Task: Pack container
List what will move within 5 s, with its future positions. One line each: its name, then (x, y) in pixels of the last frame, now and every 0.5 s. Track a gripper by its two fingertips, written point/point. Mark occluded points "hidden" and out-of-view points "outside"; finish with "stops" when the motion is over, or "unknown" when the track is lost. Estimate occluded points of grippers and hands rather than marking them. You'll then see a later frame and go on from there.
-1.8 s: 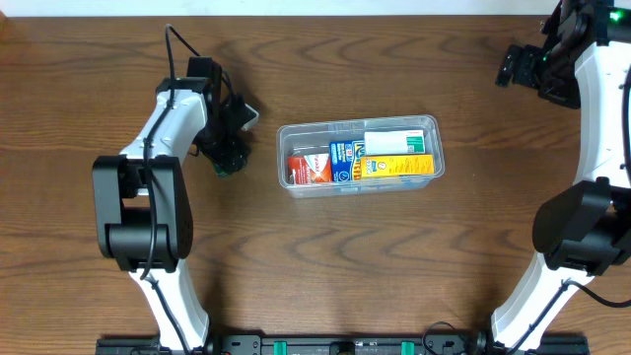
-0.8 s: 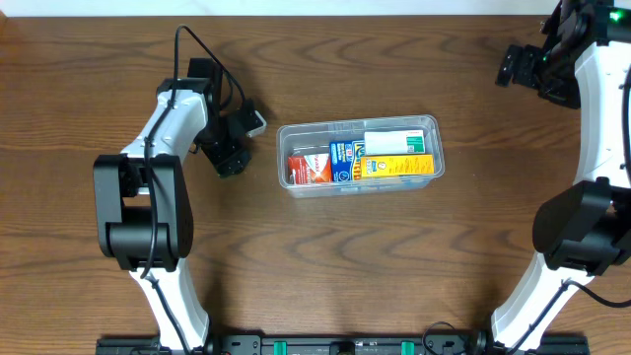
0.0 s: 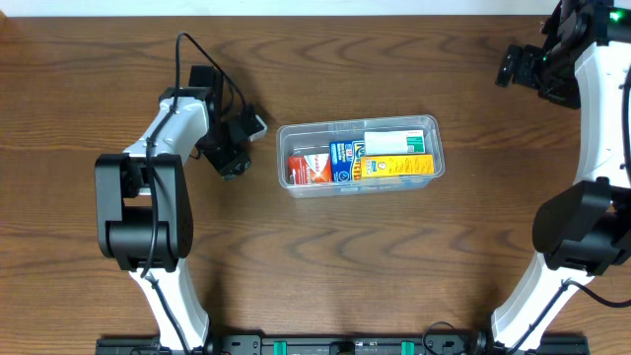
small dark green box with white circle: (231, 161) (232, 160) (233, 159) (231, 159) hidden hidden hidden hidden hidden (321, 166) (321, 166)
robot's left gripper: (226, 153)/(238, 168) (225, 155)/(244, 163) (225, 157)/(246, 158) (223, 161)/(245, 160) (214, 135)/(240, 135) (279, 120)/(306, 124) (313, 131)/(339, 136) (311, 151)/(335, 156) (306, 164)/(329, 166) stops

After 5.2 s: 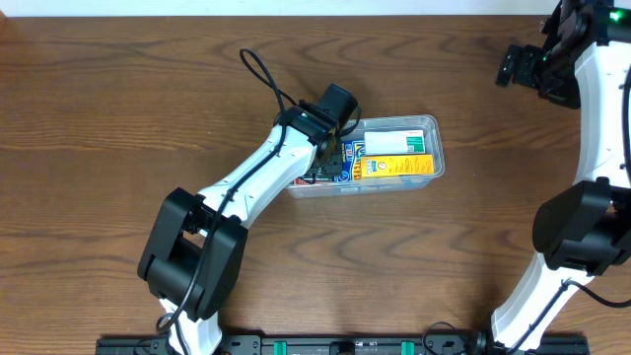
small dark green box with white circle: (321, 166) (322, 167) (322, 168) (321, 168) (321, 168) (320, 168) hidden hidden hidden (307, 179) (306, 179)
robot's left gripper: (304, 164)/(327, 163) (298, 164)/(331, 162) (293, 162)/(327, 159) (301, 160)/(320, 160) (315, 159)/(316, 159) (341, 161)/(342, 161) (352, 164)/(353, 164) (350, 171)/(351, 172) (327, 168)/(328, 168) (321, 164)/(321, 164) (320, 154)/(321, 155)

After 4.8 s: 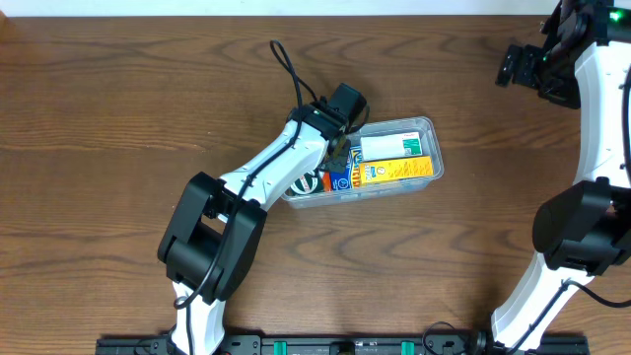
robot's left gripper: (320, 158)/(321, 158) (318, 149)/(319, 150) (313, 138)/(314, 138) (321, 138)/(332, 142) (309, 116)/(360, 138) (263, 138)/(319, 148) (188, 112)/(250, 106) (151, 159)/(206, 152) (175, 187)/(223, 186) (183, 199)/(229, 198) (182, 199)/(229, 198)

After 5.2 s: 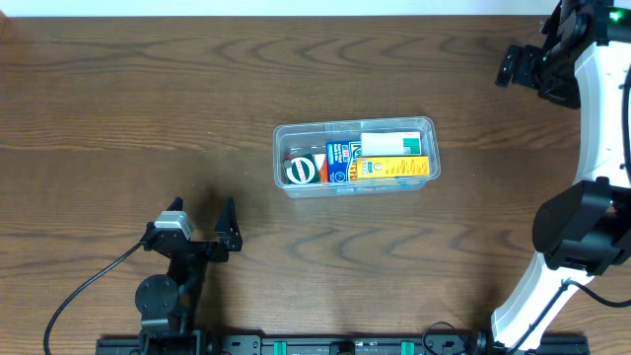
robot's right gripper: (500, 82)/(550, 98) (500, 82)/(550, 98) (501, 81)/(551, 97) (517, 49)/(585, 62) (567, 88)/outside (509, 124)/(584, 119) (464, 182)/(523, 175) (449, 197)/(502, 191) stops

